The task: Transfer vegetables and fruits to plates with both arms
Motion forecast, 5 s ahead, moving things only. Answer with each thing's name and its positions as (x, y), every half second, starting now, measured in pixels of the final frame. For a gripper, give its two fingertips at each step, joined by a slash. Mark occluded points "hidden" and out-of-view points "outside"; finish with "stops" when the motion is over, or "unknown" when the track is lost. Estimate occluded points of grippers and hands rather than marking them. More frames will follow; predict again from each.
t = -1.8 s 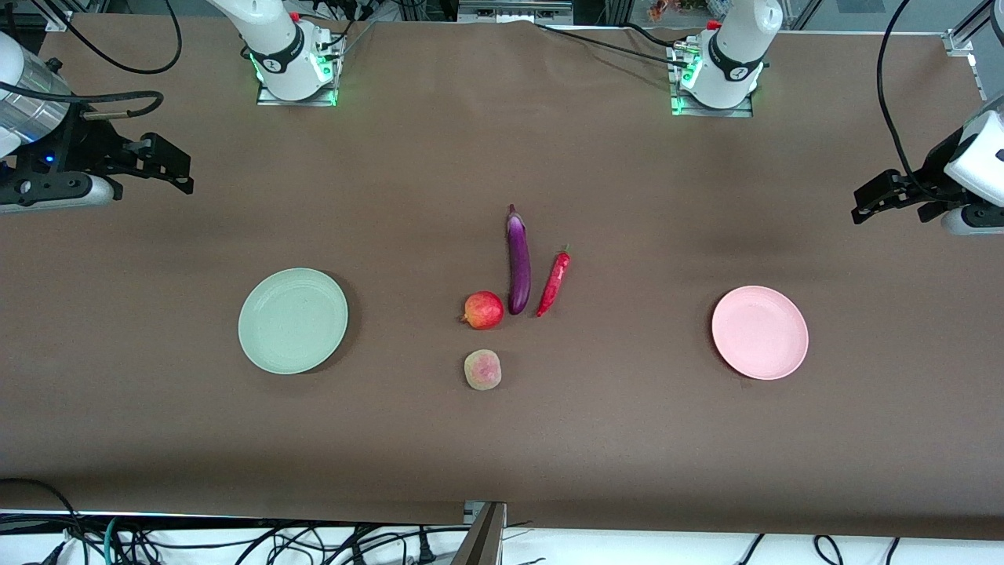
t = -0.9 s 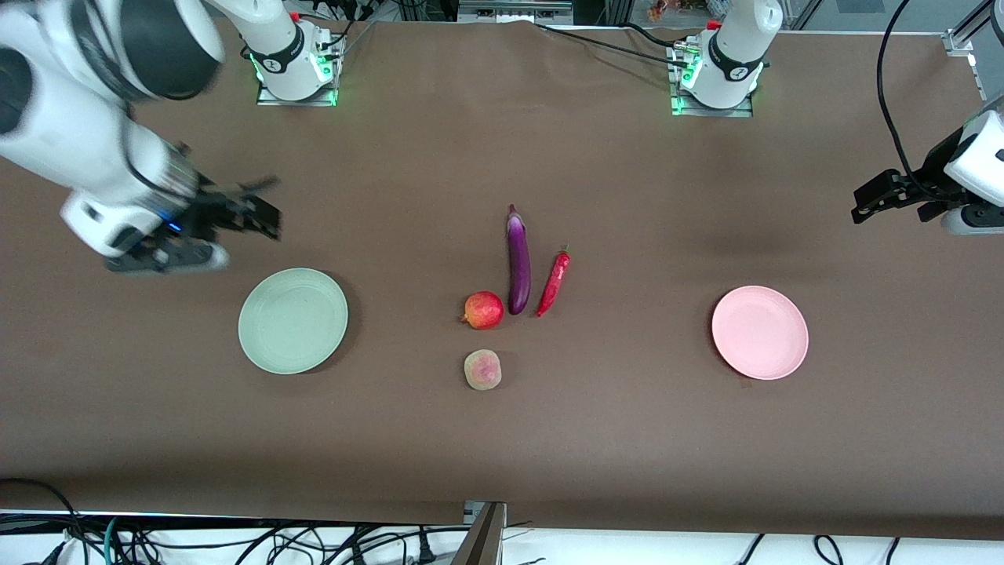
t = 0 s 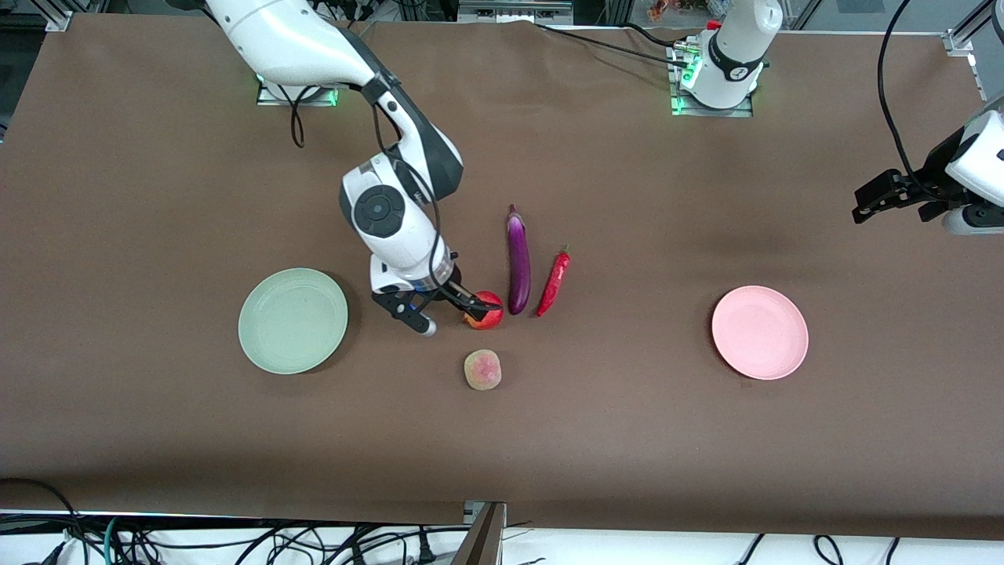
red pomegranate: (483, 309) (483, 309) (483, 309) (417, 312) (347, 315) (281, 318) (269, 325) hidden hidden hidden (257, 333)
red chili pepper: (554, 282) (554, 282) (554, 282) (554, 282) (554, 282) (554, 282) (554, 282) (554, 282) (559, 286) (570, 293) (589, 301)
robot's left gripper: (857, 217)/(918, 215) (857, 217)/(918, 215) (857, 217)/(918, 215) (856, 217)/(917, 215) (843, 218)/(904, 218) (760, 223)/(815, 230) (624, 221)/(667, 243) (552, 235)/(586, 260) (543, 254)/(570, 274) (558, 268)/(567, 274) (597, 286)/(608, 291)
robot's right gripper: (443, 294)/(477, 317) (463, 299)/(494, 322) (468, 301)/(497, 323) (464, 303)/(491, 323) (350, 307)/(385, 322) (263, 313)/(299, 322) (243, 320)/(277, 329) (260, 335)/(299, 347) (347, 355)/(386, 371) (416, 372)/(457, 380) (452, 369)/(492, 373)

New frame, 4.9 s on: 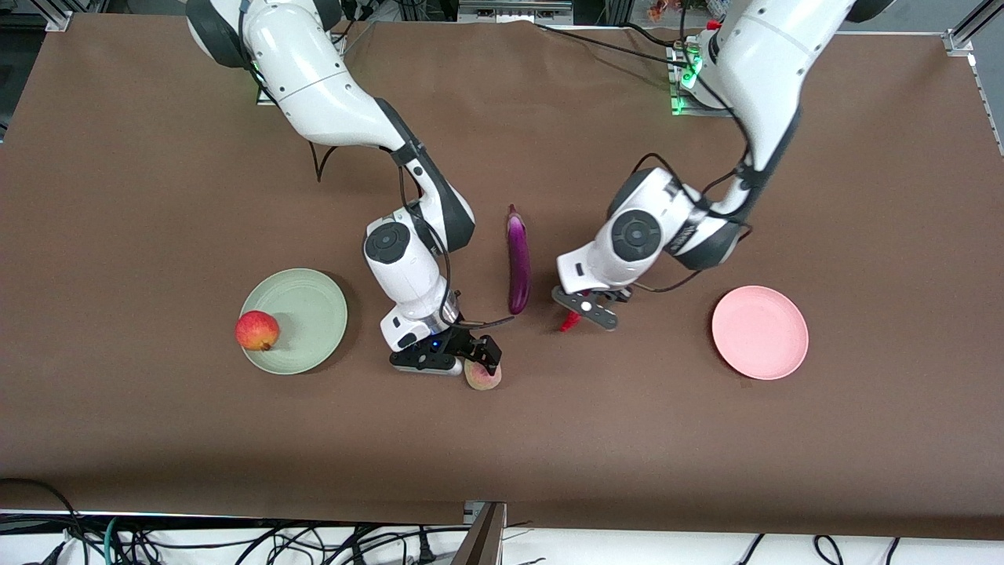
pale pink peach: (483, 369) (485, 372) (486, 375) (458, 380) (393, 357) (320, 325) (298, 314) stops
red chili pepper: (579, 300) (657, 311) (735, 322) stops
purple eggplant: (518, 261) (518, 261) (518, 261) (518, 261) (518, 261) (518, 261) (518, 261) (519, 262) (544, 265) (606, 275) (682, 290)
robot's left gripper: (587, 284)/(597, 290) (693, 285)/(705, 290) (752, 298)/(763, 302) (734, 310)/(747, 316) (736, 305)/(778, 322) (595, 268)/(640, 279) (510, 274)/(550, 280) (509, 276)/(534, 278) (532, 284)/(548, 284) (601, 267)/(617, 269) (720, 302)/(738, 305)
robot's right gripper: (452, 369)/(492, 373) (457, 372)/(496, 375) (468, 371)/(501, 374) (448, 378)/(478, 382) (343, 364)/(376, 367) (286, 324)/(318, 327) (264, 318)/(306, 322) (202, 280)/(252, 285) (142, 220)/(198, 224) (131, 218)/(186, 222) (116, 215)/(171, 219)

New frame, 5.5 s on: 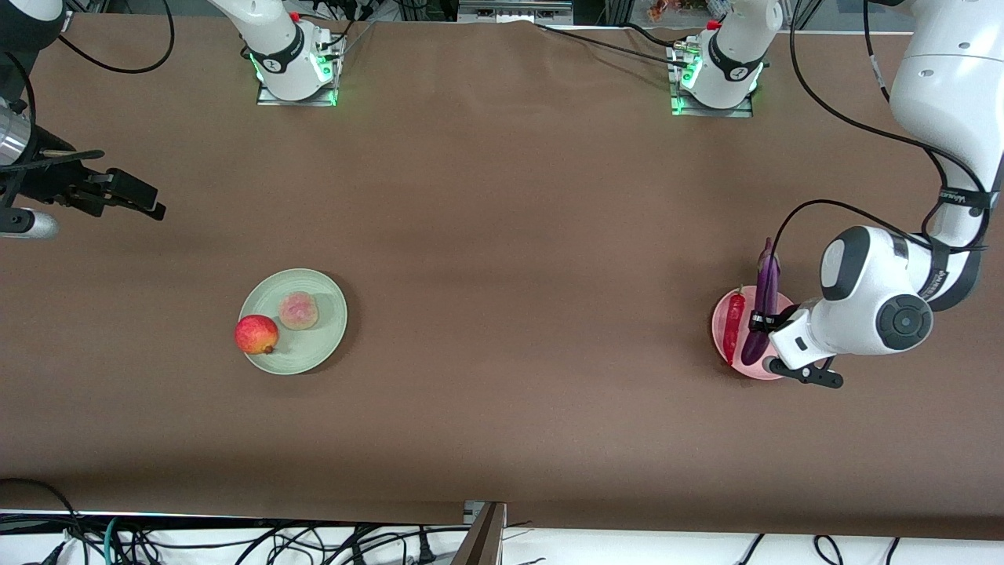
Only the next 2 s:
robot's left gripper: (753, 325)/(769, 329) (753, 326)/(773, 330) (778, 330)/(825, 340) (830, 265)/(888, 271) (863, 232)/(924, 233)
robot's right gripper: (103, 211)/(159, 215) (73, 211)/(134, 215) (81, 226)/(140, 231) (73, 228)/(134, 233) (73, 229)/(134, 234)

